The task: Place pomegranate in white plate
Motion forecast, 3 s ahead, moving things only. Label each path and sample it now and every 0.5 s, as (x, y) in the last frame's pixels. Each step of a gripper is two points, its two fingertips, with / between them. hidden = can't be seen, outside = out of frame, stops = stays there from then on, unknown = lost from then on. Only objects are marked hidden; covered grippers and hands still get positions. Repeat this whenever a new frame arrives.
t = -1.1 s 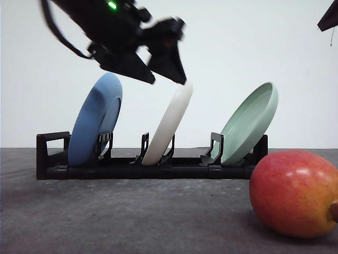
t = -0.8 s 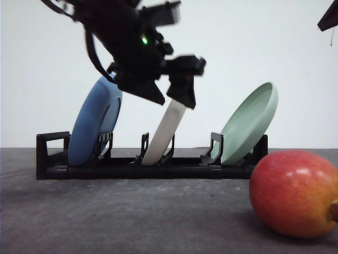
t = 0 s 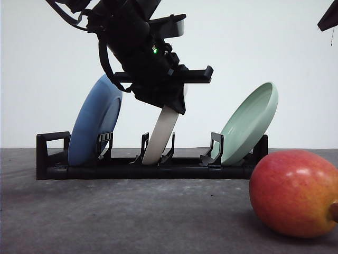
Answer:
white plate: (165, 122) (163, 77) (135, 30) (86, 45) (75, 97) (97, 151) (119, 205)
robot's left gripper: (185, 114)/(186, 114) (179, 53)/(180, 53) outside outside (75, 98)/(75, 98) (104, 189)/(103, 191) (115, 186)/(104, 224)

